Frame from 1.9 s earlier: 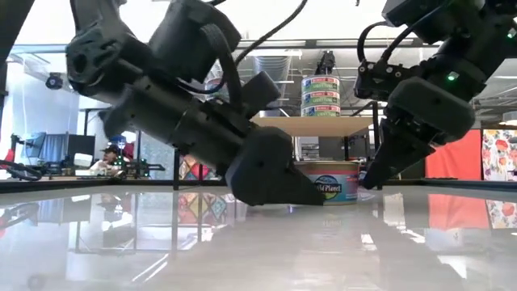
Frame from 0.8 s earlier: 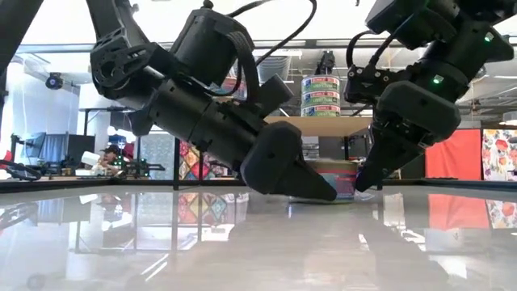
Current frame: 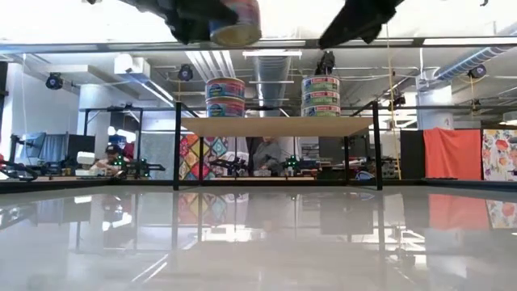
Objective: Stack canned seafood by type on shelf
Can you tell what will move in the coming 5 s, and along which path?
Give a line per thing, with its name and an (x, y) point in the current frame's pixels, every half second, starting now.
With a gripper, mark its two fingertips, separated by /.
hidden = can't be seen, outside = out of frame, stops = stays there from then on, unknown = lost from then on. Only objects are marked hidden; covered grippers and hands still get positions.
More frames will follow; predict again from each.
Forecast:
pink and blue seafood can: (235, 21) (221, 44) (217, 65) (225, 66) (226, 65) (227, 67) stops
robot's left gripper: (236, 39)/(239, 22) (220, 52)/(222, 42) (215, 73)/(216, 64) (227, 75)/(224, 67) (228, 74)/(223, 66) (228, 80)/(223, 72) (227, 83)/(223, 73) (227, 85)/(227, 75) (225, 87)/(225, 77) (222, 86)/(221, 75) (206, 63)/(206, 52)
robot's right gripper: (321, 49)/(321, 49) (273, 41)/(273, 41) (234, 39)/(234, 39) (223, 51)/(223, 51) (224, 57)/(224, 57) (223, 59)/(223, 59) (222, 65)/(222, 65) (222, 66)/(222, 66) stops

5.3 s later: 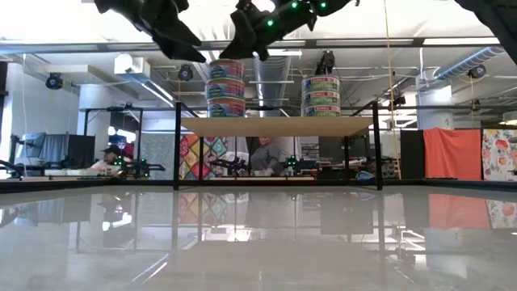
robot's left gripper: (205, 60)/(201, 45) (201, 47)/(192, 26) (181, 31)/(166, 0) (170, 37)/(151, 3) (174, 61)/(159, 33) (166, 70)/(150, 44) (165, 66)/(151, 40) (158, 55)/(142, 26) (143, 64)/(123, 37) (143, 84)/(123, 61) (144, 93)/(129, 75)
robot's right gripper: (221, 58)/(221, 58) (246, 29)/(246, 29) (289, 4)/(289, 4) (365, 10)/(365, 10) (388, 32)/(388, 32) (377, 61)/(377, 61) (391, 68)/(391, 68) (400, 66)/(400, 66) (409, 65)/(409, 65) (402, 85)/(402, 85) (400, 100)/(400, 100)

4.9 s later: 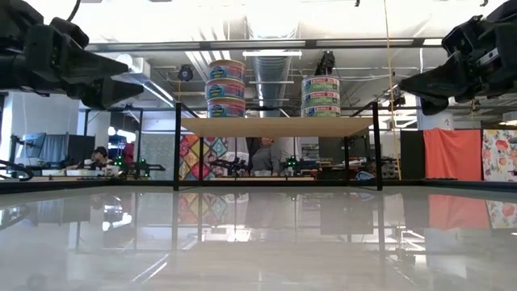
robot's left gripper: (144, 91)/(128, 72) (145, 104)/(132, 83) (145, 109)/(132, 90) stops
robot's right gripper: (401, 96)/(401, 96) (400, 107)/(400, 107) stops

